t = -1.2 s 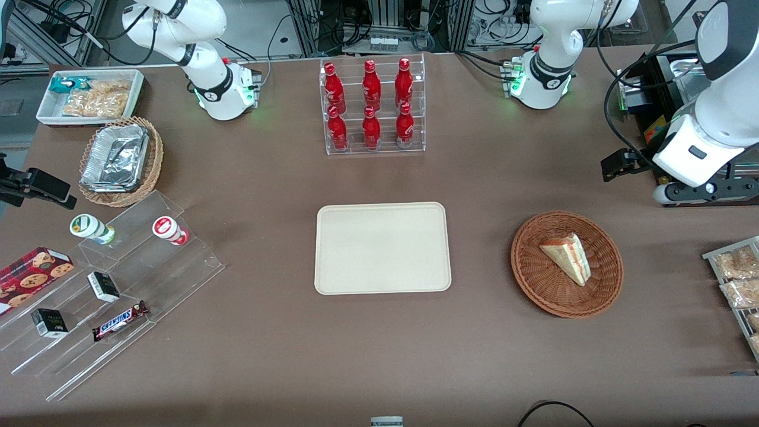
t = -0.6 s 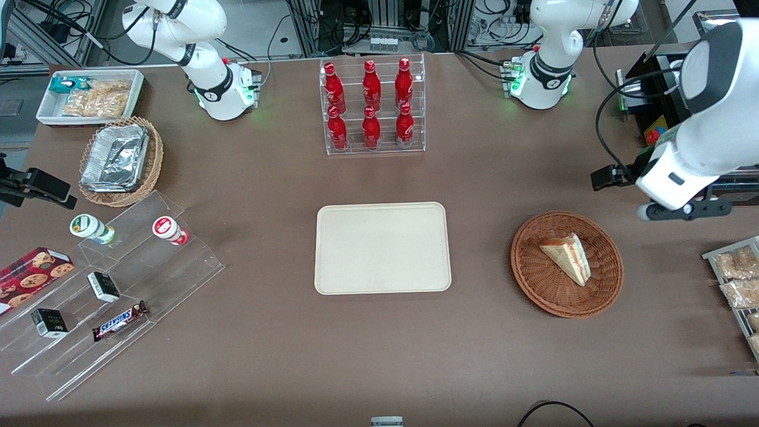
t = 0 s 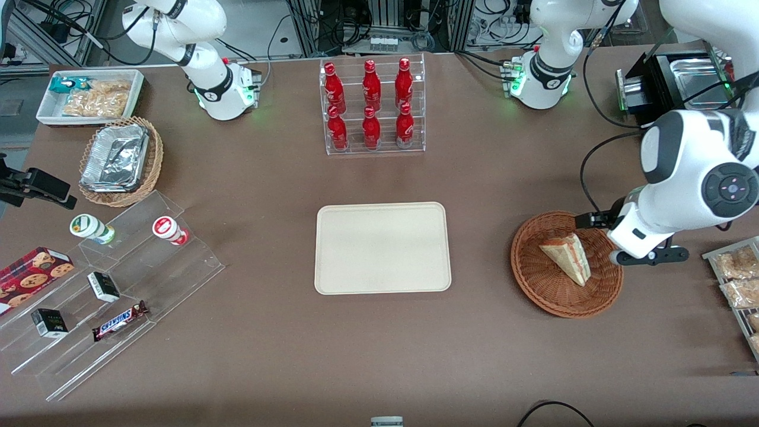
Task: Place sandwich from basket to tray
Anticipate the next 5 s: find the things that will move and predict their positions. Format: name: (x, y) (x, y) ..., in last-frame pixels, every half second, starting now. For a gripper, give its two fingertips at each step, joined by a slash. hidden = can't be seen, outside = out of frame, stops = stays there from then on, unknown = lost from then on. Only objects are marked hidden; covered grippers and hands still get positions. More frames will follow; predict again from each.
triangular wrapped sandwich: (568, 257) (568, 257) (568, 257) (568, 257) (569, 254) (530, 250) (477, 246) (408, 243) (388, 243) stops
gripper: (582, 224)/(621, 221) (568, 246)/(603, 238) (561, 257)/(583, 237) (558, 259)/(572, 238) (564, 250)/(568, 245) (545, 231)/(551, 228) (478, 231)/(483, 229) (409, 228)/(414, 227) (380, 226)/(385, 225) (377, 233)/(393, 229) (366, 238)/(398, 230)

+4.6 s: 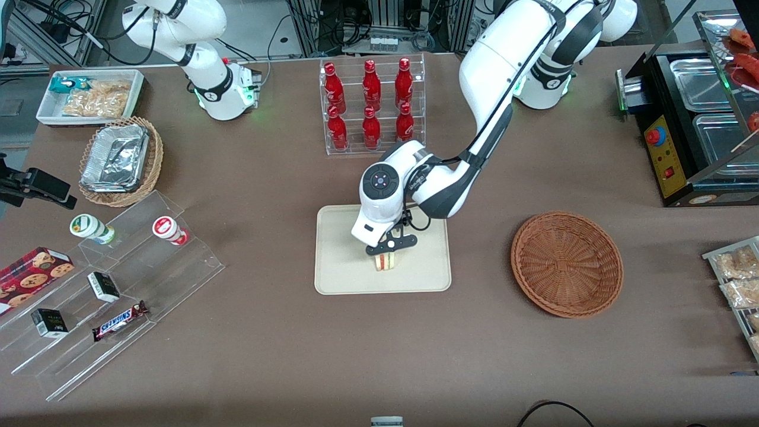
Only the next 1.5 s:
gripper: (374, 235)/(396, 229) (371, 238)/(404, 229) (419, 231)/(456, 220) (492, 224)/(532, 214)

